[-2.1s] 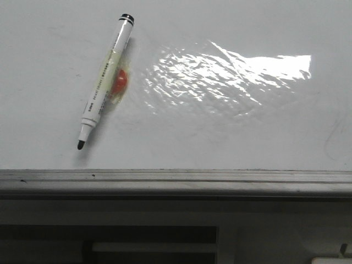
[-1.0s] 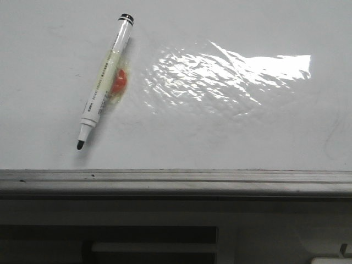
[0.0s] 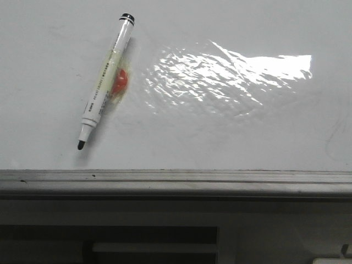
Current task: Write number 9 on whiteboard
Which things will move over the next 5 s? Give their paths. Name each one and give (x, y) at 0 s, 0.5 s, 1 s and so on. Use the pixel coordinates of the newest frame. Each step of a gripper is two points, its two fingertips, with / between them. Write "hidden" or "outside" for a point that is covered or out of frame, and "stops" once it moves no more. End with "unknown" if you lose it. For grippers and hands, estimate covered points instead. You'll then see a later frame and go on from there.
white marker with taped red magnet: (106, 81) (106, 81) (106, 81) (106, 81) (106, 81) (106, 81) (114, 79) (125, 77) (136, 74) (182, 60) (207, 45)
left gripper: outside outside outside outside (35, 66)/(17, 58) (107, 92)/(81, 85) (123, 100)/(100, 93) (126, 104)/(106, 97) (128, 108)/(113, 100) (156, 104)/(145, 87) (180, 90)/(169, 65)
right gripper: outside outside outside outside outside outside outside outside outside (269, 0)/(295, 3) (242, 18)/(274, 23)

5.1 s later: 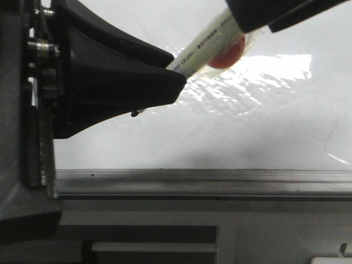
white marker with taped red magnet: (209, 43) (208, 40) (216, 21) (221, 0) (209, 2) (209, 16) (216, 14) (213, 72) (184, 65) (153, 62) (119, 68)
left gripper: (182, 89)/(172, 63) (179, 90)/(166, 60) (179, 90)/(161, 55) outside outside outside outside (74, 22)/(50, 16) (118, 78)/(96, 62) (141, 115)/(121, 89) (118, 111)/(101, 79)
right gripper: (238, 21)/(271, 26) (226, 41)/(248, 45) (244, 20)/(266, 24) outside outside (216, 11)/(238, 16) (228, 10)/(247, 13) (223, 66)/(249, 75) (194, 58)/(224, 72) (170, 51)/(208, 70) (160, 48)/(213, 70)

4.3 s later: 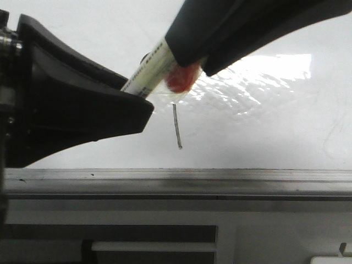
white marker with taped red magnet: (163, 61) (130, 66) (97, 71) (78, 76) (87, 90) (89, 94) stops
left gripper: (149, 117)/(128, 92) (125, 112)/(107, 82) (102, 108)/(87, 72) (90, 107)/(77, 67) (101, 112)/(80, 74) (79, 47)/(48, 56) outside outside outside outside outside
right gripper: (174, 52)/(207, 69) (163, 49)/(211, 70) (153, 45)/(216, 71) (146, 43)/(218, 71) (147, 45)/(219, 73) (190, 32)/(217, 46) outside outside outside outside outside

